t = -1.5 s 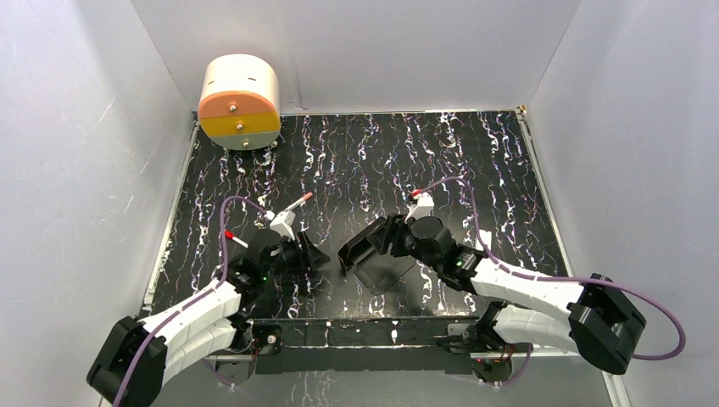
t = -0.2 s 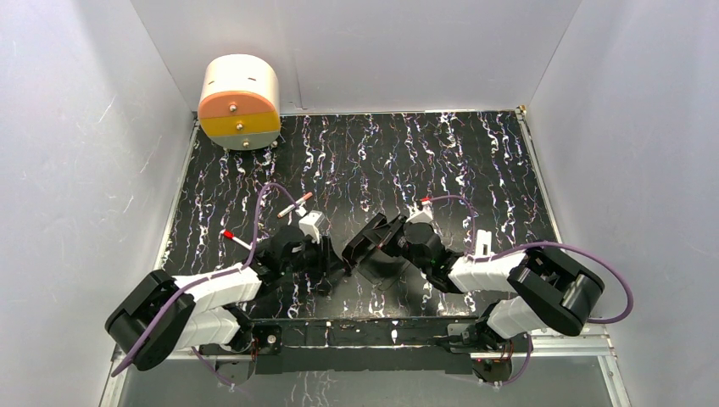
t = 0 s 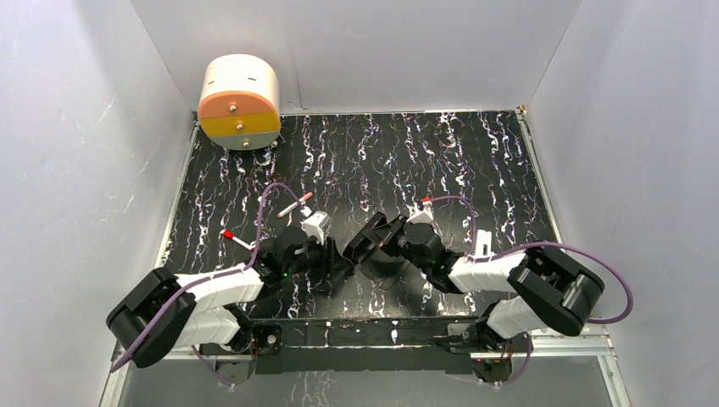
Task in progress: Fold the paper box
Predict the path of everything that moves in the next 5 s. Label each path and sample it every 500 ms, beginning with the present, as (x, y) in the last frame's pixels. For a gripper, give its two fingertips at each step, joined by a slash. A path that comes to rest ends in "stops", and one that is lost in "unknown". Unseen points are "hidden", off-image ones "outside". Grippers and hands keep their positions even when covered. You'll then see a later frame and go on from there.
black paper box: (376, 248) (383, 246) (389, 244) (391, 244) (393, 244) (395, 244) (388, 245) (381, 246) (376, 252) (372, 258) (367, 264)
robot's left gripper: (342, 261)/(349, 264) (357, 261)/(360, 262) (358, 251)/(362, 252) (354, 246)/(363, 248) (344, 236)/(359, 235) (361, 233)/(362, 233) (362, 210)/(362, 210) (358, 214)/(358, 214) (358, 219)/(358, 219) (359, 223)/(359, 223) (359, 226)/(359, 226)
robot's right gripper: (366, 232)/(367, 232) (371, 230)/(372, 231) (373, 228)/(376, 229) (379, 229)/(397, 229) (402, 215)/(427, 206) (397, 206)/(416, 192) (390, 208)/(401, 192) (388, 216)/(398, 201) (384, 216)/(393, 209) (382, 229)/(389, 224) (387, 224)/(395, 218)

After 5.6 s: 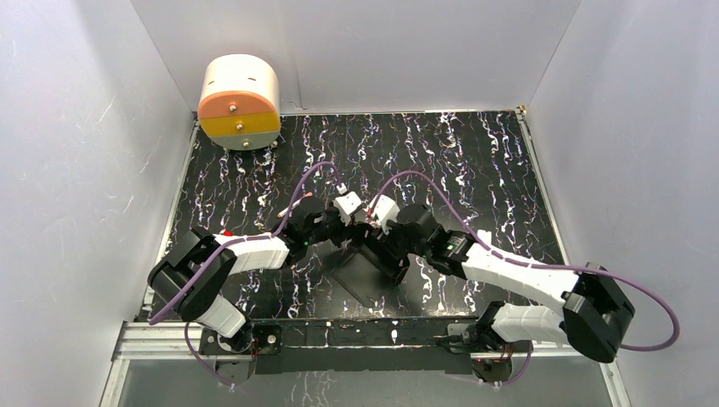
robot's left gripper: (359, 225)/(359, 225) (359, 223)/(359, 223) (360, 221)/(360, 221) (360, 221)/(360, 221) (346, 217)/(351, 222) (328, 206)/(336, 208) (347, 222)/(351, 224) (353, 228)/(356, 229) (356, 245)/(360, 247) (351, 241)/(355, 244) (348, 237)/(354, 241)
robot's right gripper: (382, 242)/(390, 231) (389, 242)/(390, 240) (388, 237)/(393, 230) (389, 230)/(389, 230) (387, 230)/(387, 230) (386, 230)/(386, 230) (381, 227)/(381, 227) (381, 225)/(381, 225) (382, 231)/(382, 231) (376, 237)/(376, 237) (375, 238)/(375, 238)

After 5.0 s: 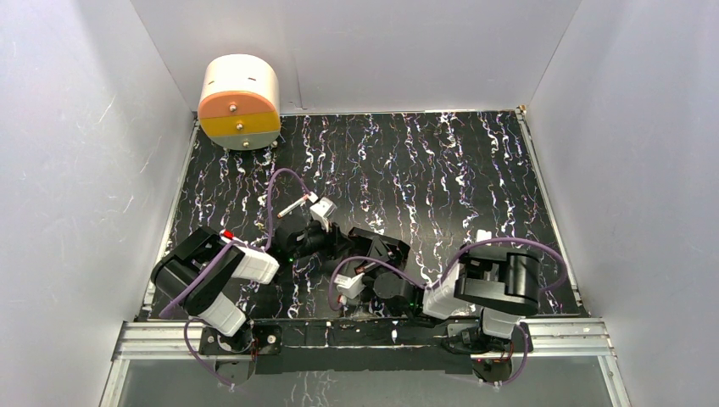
robot's left gripper: (348, 236)/(354, 241) (349, 234)/(353, 238) (351, 230)/(353, 231) (355, 223)/(357, 224) (354, 223)/(356, 224) (355, 224)/(356, 225) (356, 224)/(357, 225) (356, 223)/(357, 224) (358, 218)/(360, 219) (357, 217)/(359, 218) (352, 219)/(353, 220)
robot's right gripper: (375, 238)/(375, 238) (373, 238)/(373, 238) (370, 238)/(370, 238) (367, 239)/(367, 239) (357, 245)/(361, 231) (373, 218)/(388, 202) (377, 209)/(390, 204) (367, 226)/(375, 224) (369, 224)/(376, 223) (367, 223)/(374, 222) (361, 225)/(369, 222)

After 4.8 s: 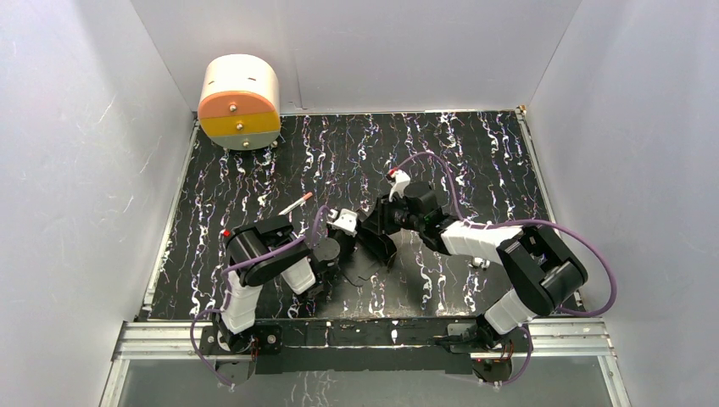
robot's left gripper: (354, 219)/(355, 219) (336, 229)/(344, 232) (323, 230)/(338, 234) (337, 237)/(351, 244) (360, 256)/(372, 264) (360, 242)/(371, 241) (369, 231)/(375, 226) (377, 224)/(379, 222) (379, 222)/(379, 222) (374, 224)/(374, 224) (368, 225)/(368, 225)
robot's right gripper: (362, 224)/(370, 222) (361, 226)/(368, 222) (362, 223)/(371, 218) (371, 211)/(386, 202) (401, 242)/(410, 237) (404, 257)/(412, 252) (399, 257)/(406, 252) (396, 256)/(403, 251) (393, 255)/(398, 251) (388, 253)/(392, 249) (378, 247)/(382, 244)

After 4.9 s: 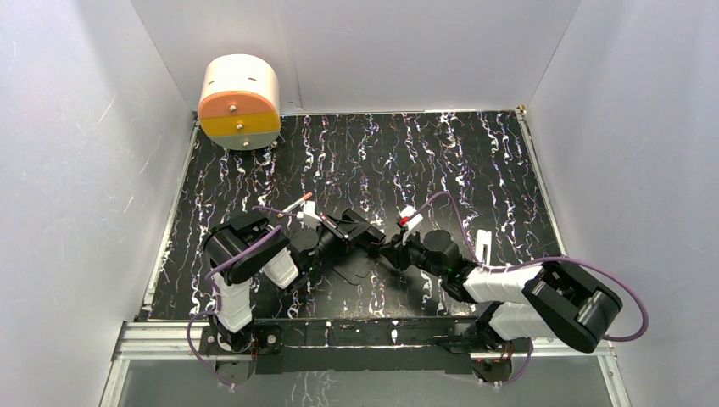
black paper box: (353, 245) (350, 246) (349, 246) (350, 248) (354, 251) (355, 252) (355, 253) (355, 255) stops
robot's left gripper: (370, 225)/(370, 225) (363, 226)/(363, 226) (360, 225)/(360, 225) (359, 225)/(359, 225) (363, 231)/(363, 231) (364, 241)/(365, 239) (356, 244)/(359, 243) (337, 207)/(352, 210) (334, 221)/(349, 222) (343, 229)/(353, 230) (345, 229)/(353, 230)
robot's right gripper: (379, 249)/(383, 245) (376, 244)/(381, 240) (371, 241)/(379, 236) (373, 234)/(383, 229) (369, 230)/(381, 223) (371, 230)/(380, 225) (373, 232)/(381, 227) (367, 231)/(373, 225) (360, 231)/(365, 224) (359, 235)/(365, 226) (361, 236)/(371, 223)

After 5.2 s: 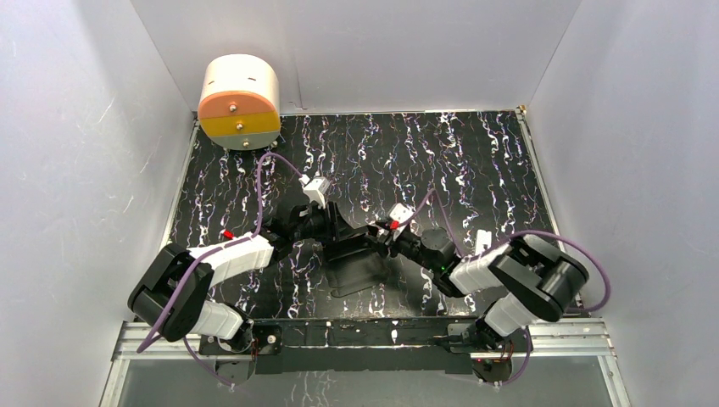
black paper box: (355, 261) (355, 261) (355, 261) (360, 260) (369, 260) stops
robot's right gripper: (365, 235)/(376, 221) (392, 226)/(401, 216) (383, 240)/(390, 230) (371, 242)/(374, 234) (368, 237)/(371, 230) (367, 237)/(369, 231) (379, 224)/(383, 214) (376, 212)/(379, 201) (370, 226)/(378, 214) (371, 223)/(371, 223) (368, 233)/(368, 233)

